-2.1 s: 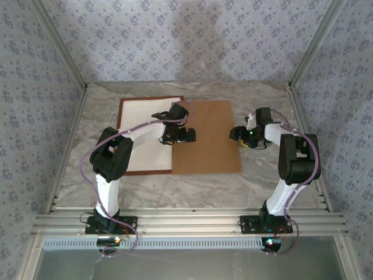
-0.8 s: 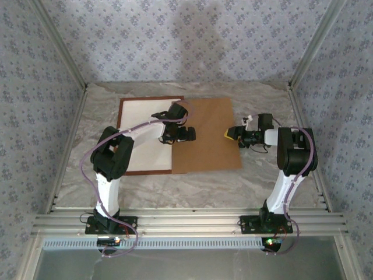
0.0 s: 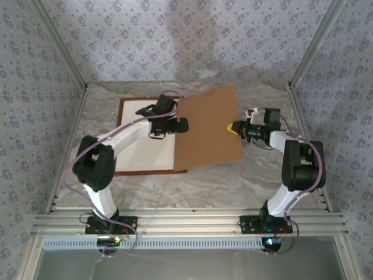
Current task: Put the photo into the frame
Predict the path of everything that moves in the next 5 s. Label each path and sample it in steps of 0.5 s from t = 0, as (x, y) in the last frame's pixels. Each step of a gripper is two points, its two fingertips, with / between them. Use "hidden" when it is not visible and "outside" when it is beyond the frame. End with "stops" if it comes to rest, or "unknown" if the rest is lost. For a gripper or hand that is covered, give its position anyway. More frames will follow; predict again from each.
brown backing board: (207, 127) (212, 114) (215, 112) (214, 112) (214, 114) (217, 114) (212, 116) (198, 125) (191, 127) (189, 129) (189, 131)
wooden picture frame with white photo: (150, 135) (150, 135) (150, 135) (153, 134) (167, 133) (183, 138) (188, 141) stops
robot's left gripper: (165, 131)/(184, 128) (117, 132)/(134, 122) (109, 137)/(122, 128) (114, 138)/(122, 134) (130, 137)/(134, 136) (150, 138)/(153, 138) (147, 140)/(161, 140) (135, 140)/(151, 132) (141, 148)/(155, 139) (144, 149)/(158, 140) (145, 149)/(159, 140)
robot's right gripper: (227, 127)/(227, 128) (233, 116)/(233, 116) (236, 114)/(236, 114) (235, 115)/(236, 116) (235, 117)/(235, 117) (238, 118)/(238, 118) (234, 119)/(234, 119) (216, 126)/(216, 127) (208, 128)/(209, 128) (207, 131)/(207, 132) (207, 133)/(207, 133)

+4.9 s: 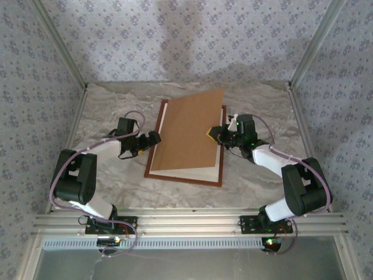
brown backing board: (189, 130) (188, 132) (187, 134) (186, 134) (185, 134) (185, 135) (185, 136) (186, 138) (188, 141) stops
robot's right gripper: (207, 133)/(207, 133) (207, 134)/(207, 134) (207, 136)/(207, 136) (205, 135)/(205, 136) (203, 138)/(204, 138) (203, 139)/(203, 139) (204, 140)/(206, 142) (207, 145)/(214, 149) (208, 146)/(218, 150) (205, 146)/(220, 148) (205, 145)/(222, 148)

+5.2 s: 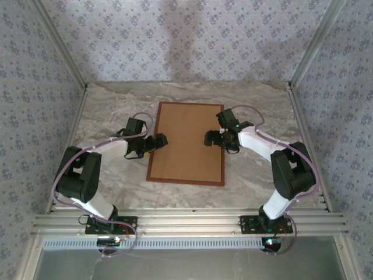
brown backing board: (188, 142) (188, 142) (188, 142) (189, 141) (188, 140) (185, 139) (185, 139) (185, 139) (186, 139) (193, 138) (195, 138)
robot's left gripper: (151, 151)/(166, 143) (151, 151)/(166, 143) (152, 151)/(166, 142) (152, 151)/(166, 143) (152, 151)/(166, 143) (151, 152)/(166, 144) (139, 141)/(153, 136) (147, 145)/(157, 142) (156, 148)/(166, 145) (167, 148)/(177, 145) (157, 144)/(171, 138)
robot's right gripper: (208, 142)/(225, 146) (205, 142)/(221, 145) (199, 144)/(214, 147) (201, 147)/(218, 149) (198, 155)/(215, 156) (197, 152)/(215, 152) (221, 147)/(236, 151) (220, 149)/(231, 153) stops

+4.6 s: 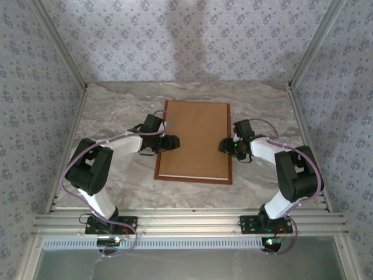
brown backing board: (195, 138) (195, 138) (195, 138) (195, 139) (195, 143) (197, 145) (199, 145) (201, 146) stops
wooden picture frame with white photo: (195, 141) (195, 141) (195, 141) (195, 142) (195, 145) (197, 146) (199, 146) (201, 147) stops
robot's left gripper: (168, 148)/(178, 145) (150, 140)/(165, 133) (144, 153)/(154, 149) (148, 157)/(155, 154) (148, 157)/(155, 155) (148, 156)/(157, 154) (153, 152)/(164, 150) (157, 151)/(165, 150) stops
robot's right gripper: (220, 149)/(231, 154) (219, 149)/(231, 153) (207, 124)/(220, 126) (200, 129)/(213, 130) (201, 135)/(213, 136) (203, 139)/(216, 139) (204, 132)/(217, 132) (202, 135)/(215, 134) (202, 144)/(215, 143) (207, 128)/(220, 128) (206, 111)/(219, 111)

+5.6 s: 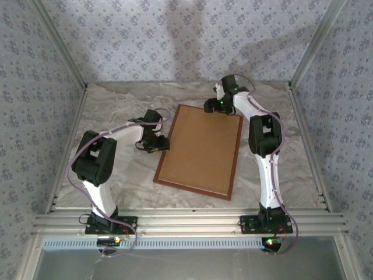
brown backing board: (202, 147) (204, 149) (204, 149) (203, 149) (202, 149) (194, 148) stops
wooden picture frame with white photo: (202, 149) (204, 149) (204, 149) (203, 149) (202, 149) (194, 148) stops
robot's left gripper: (159, 151)/(167, 150) (161, 149)/(169, 147) (159, 149)/(171, 146) (160, 149)/(170, 147) (159, 153)/(168, 151) (155, 164)/(164, 161) (144, 139)/(158, 135) (152, 135)/(161, 133) (155, 137)/(160, 136) stops
robot's right gripper: (206, 111)/(219, 111) (207, 119)/(219, 120) (216, 124)/(230, 126) (231, 144)/(246, 148) (229, 145)/(240, 148) (218, 136)/(228, 138) (220, 126)/(239, 129) (231, 128)/(250, 132) (232, 128)/(249, 132) (227, 127)/(238, 129) (225, 133)/(235, 134)

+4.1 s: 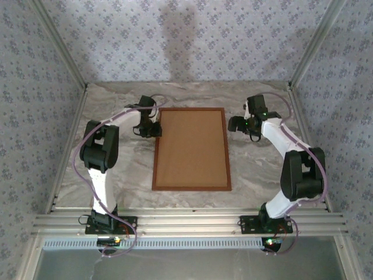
robot's right gripper: (232, 127)/(249, 130) (226, 129)/(236, 130) (225, 133)/(235, 134) (227, 141)/(238, 141) (233, 150)/(244, 152) (226, 163)/(236, 165) (224, 165)/(234, 167) stops

